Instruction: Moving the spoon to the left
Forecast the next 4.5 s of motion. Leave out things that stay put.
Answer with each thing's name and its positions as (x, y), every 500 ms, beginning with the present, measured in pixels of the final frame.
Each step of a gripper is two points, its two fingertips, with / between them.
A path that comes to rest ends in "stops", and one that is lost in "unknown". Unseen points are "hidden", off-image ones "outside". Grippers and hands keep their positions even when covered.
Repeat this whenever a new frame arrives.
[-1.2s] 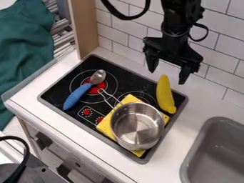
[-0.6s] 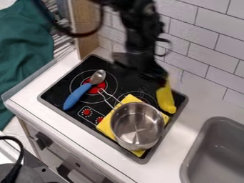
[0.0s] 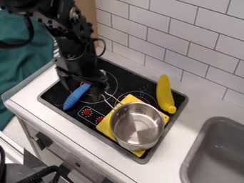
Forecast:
blue-handled metal spoon: (84, 90) (84, 90) (84, 90) (82, 85) (85, 70) (99, 54) (96, 58) (93, 63) stops
black robot gripper: (69, 90)/(96, 100) (65, 87)/(89, 98) (67, 91)/(87, 100) (76, 84)/(85, 89) (80, 70)/(89, 74) (94, 56)/(102, 60) (91, 59)/(100, 64) (87, 64)/(96, 68) (83, 64)/(100, 68) (81, 48)/(99, 57)

